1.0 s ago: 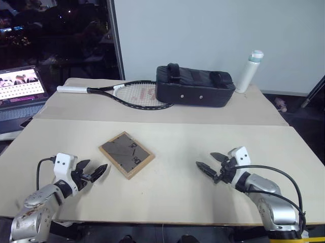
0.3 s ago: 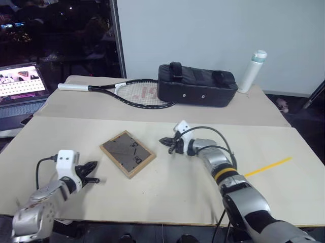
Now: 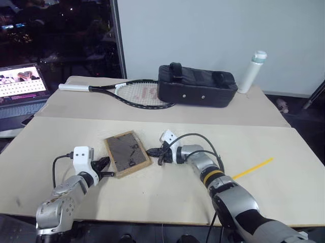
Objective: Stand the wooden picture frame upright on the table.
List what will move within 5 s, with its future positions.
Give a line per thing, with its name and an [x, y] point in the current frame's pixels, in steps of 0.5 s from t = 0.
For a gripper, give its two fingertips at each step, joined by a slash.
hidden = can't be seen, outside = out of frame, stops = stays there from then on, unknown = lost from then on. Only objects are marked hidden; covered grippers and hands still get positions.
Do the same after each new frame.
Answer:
wooden picture frame: [128, 153] [148, 162] [157, 161] [153, 163] [150, 164] [149, 164] [149, 164] [151, 161] [155, 160] [159, 159] [159, 158]
left gripper: [110, 158]/[109, 157] [133, 162]/[131, 160] [139, 172]/[138, 170] [134, 172]/[134, 171] [134, 178]/[134, 176] [133, 176]/[134, 175] [119, 180]/[127, 171] [142, 174]/[149, 167] [144, 174]/[150, 169] [146, 174]/[150, 172] [147, 174]/[150, 172]
right gripper: [146, 152]/[146, 151] [166, 170]/[166, 168] [173, 161]/[173, 159] [174, 172]/[175, 170] [171, 178]/[171, 177] [170, 180]/[170, 178] [171, 179]/[172, 177] [167, 183]/[169, 179] [171, 170]/[172, 165] [174, 156]/[175, 151] [161, 162]/[167, 147]

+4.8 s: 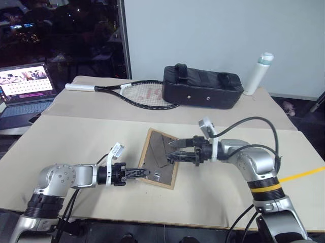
wooden picture frame: [159, 158] [159, 158] [160, 159] [158, 159] [161, 157] [164, 156] [167, 154] [172, 147] [177, 136] [181, 126] [183, 134]
left gripper: [147, 174]/[150, 172] [147, 175]/[150, 173] [147, 175]/[150, 173] [146, 172]/[150, 170] [148, 168]/[152, 166] [150, 167]/[154, 164] [152, 166]/[156, 164] [141, 160]/[148, 157] [127, 149]/[135, 147] [113, 138]/[122, 138] [115, 140]/[125, 142]
right gripper: [165, 155]/[168, 144] [155, 172]/[165, 151] [166, 173]/[170, 152] [186, 161]/[194, 143] [191, 133]/[187, 146] [188, 130]/[184, 146] [185, 135]/[183, 144] [185, 139]/[185, 145] [183, 143]/[185, 145] [181, 147]/[184, 145] [182, 155]/[187, 151]

